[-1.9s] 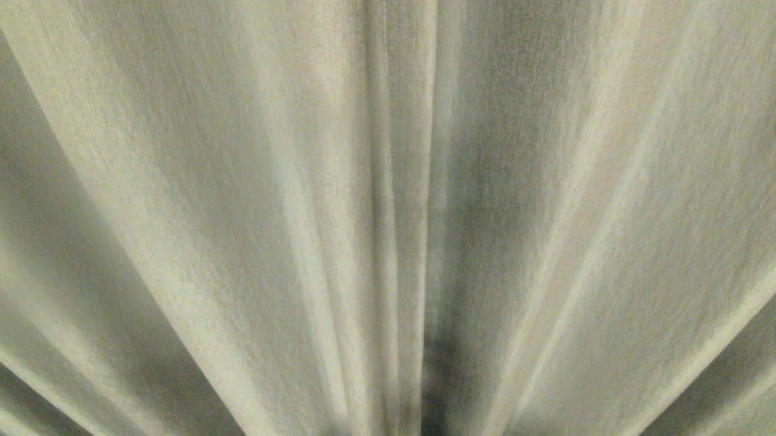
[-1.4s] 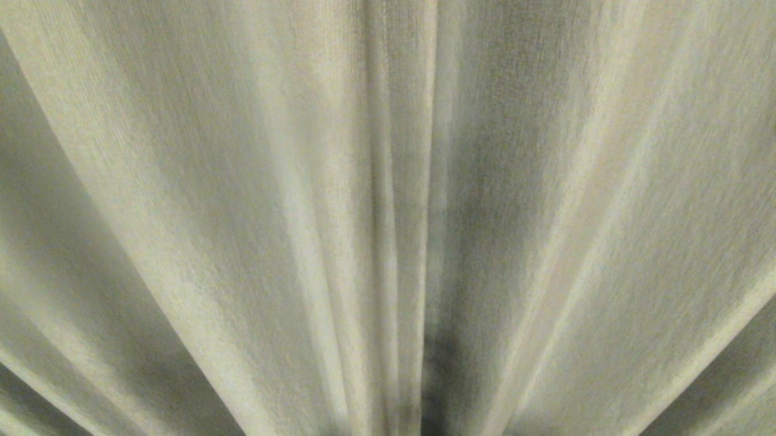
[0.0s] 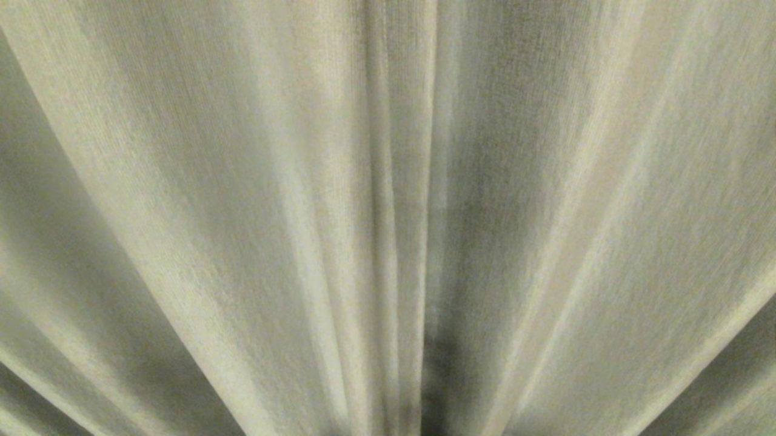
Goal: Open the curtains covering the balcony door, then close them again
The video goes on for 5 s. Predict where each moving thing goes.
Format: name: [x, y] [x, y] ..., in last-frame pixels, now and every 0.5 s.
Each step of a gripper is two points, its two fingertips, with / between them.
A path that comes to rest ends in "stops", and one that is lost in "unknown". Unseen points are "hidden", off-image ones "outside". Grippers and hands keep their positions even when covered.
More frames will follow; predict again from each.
right gripper: outside outside outside outside [748, 76]/[760, 65] [746, 73]/[759, 62] [764, 71]/[774, 62] [762, 69]/[772, 59] [761, 27]/[771, 20] outside outside

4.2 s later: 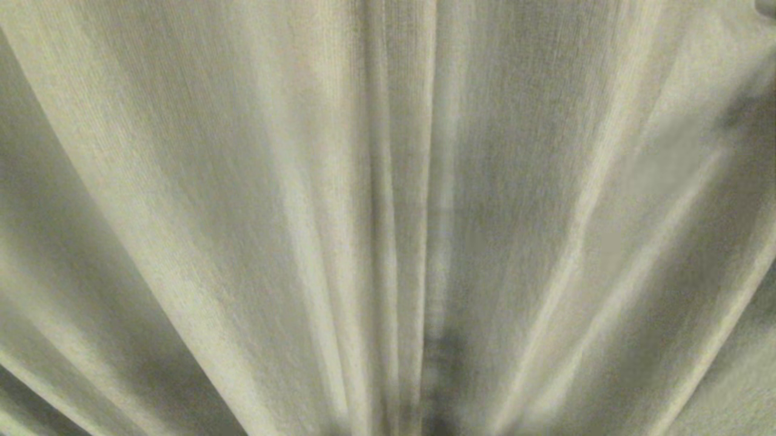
beige heavy curtain: [213, 218] [213, 218] [214, 218] [217, 218] [219, 218] [219, 218] [218, 218] [215, 218] [215, 218] [198, 220] [151, 235]
beige heavy curtain: [601, 218] [602, 218] [603, 218] [605, 218] [606, 218] [608, 218] [611, 218] [617, 220] [632, 222] [652, 228] [660, 237]

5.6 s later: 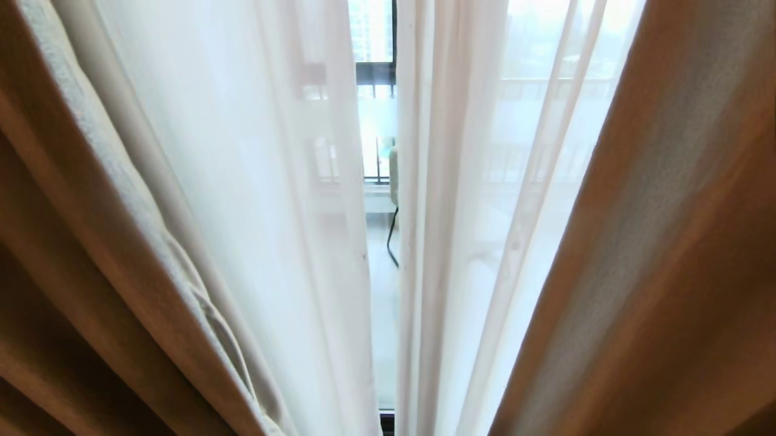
beige heavy curtain: [91, 275] [80, 307] [68, 333] [56, 359] [53, 372] [45, 385] [41, 392] [34, 403] [26, 413] [23, 416] [26, 409]
beige heavy curtain: [668, 247] [687, 270] [699, 306] [710, 344] [721, 371] [734, 394] [750, 412] [757, 420] stops

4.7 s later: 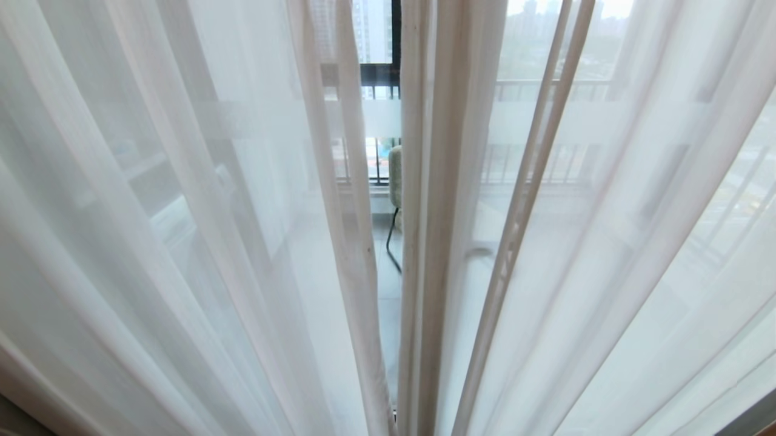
beige heavy curtain: [22, 417] [28, 406] [33, 404] [36, 401] [27, 412] stops

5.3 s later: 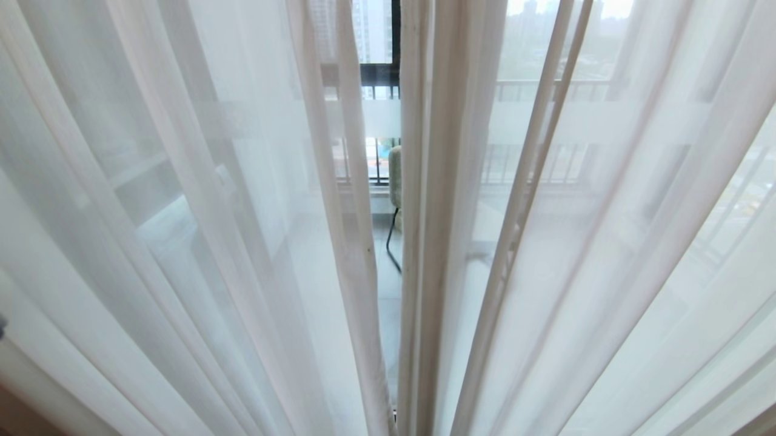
white sheer curtain: [189, 218] [189, 218] [189, 218] [189, 218] [189, 218] [189, 218] [189, 218] [189, 218] [189, 218] [176, 223] [159, 229]
left gripper: [4, 321]/[2, 334] [146, 143]/[146, 159] [245, 84]/[245, 99] [337, 28]/[337, 42] outside outside outside outside outside outside outside

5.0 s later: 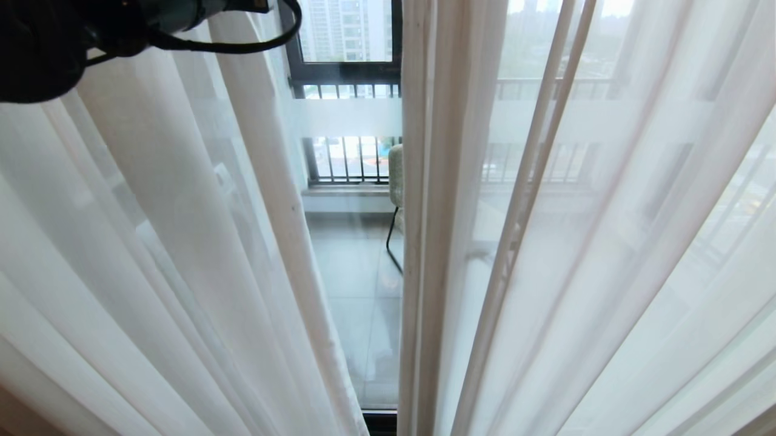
white sheer curtain: [159, 229] [140, 238] [122, 245] [115, 247] [116, 246] [119, 246] [121, 248] [118, 253] [105, 258] [94, 265] [86, 270]
white sheer curtain: [584, 218] [584, 218] [584, 218] [584, 218] [584, 218] [584, 218] [604, 223] [639, 234] [668, 250] [692, 277] [708, 311]

